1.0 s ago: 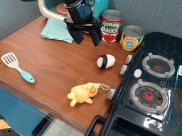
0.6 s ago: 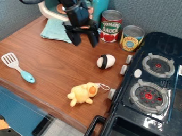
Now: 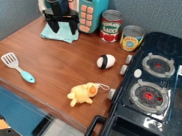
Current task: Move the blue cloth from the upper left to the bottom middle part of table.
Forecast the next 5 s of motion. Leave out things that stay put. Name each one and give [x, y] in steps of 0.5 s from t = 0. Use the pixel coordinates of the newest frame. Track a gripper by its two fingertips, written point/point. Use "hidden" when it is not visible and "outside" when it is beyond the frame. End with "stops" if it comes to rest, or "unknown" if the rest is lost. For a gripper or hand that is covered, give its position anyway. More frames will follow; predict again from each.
light blue cloth: [60, 30] [60, 30] [60, 31] [59, 33] [57, 37] [59, 51] [59, 69] stops
black robot gripper: [56, 32]/[74, 34] [55, 32]/[72, 33] [50, 33]/[67, 35] [47, 37]/[64, 38] [44, 42]/[61, 43] [44, 55]/[62, 58] [41, 71]/[60, 76] [42, 71]/[61, 77] [45, 54]/[64, 57] stops

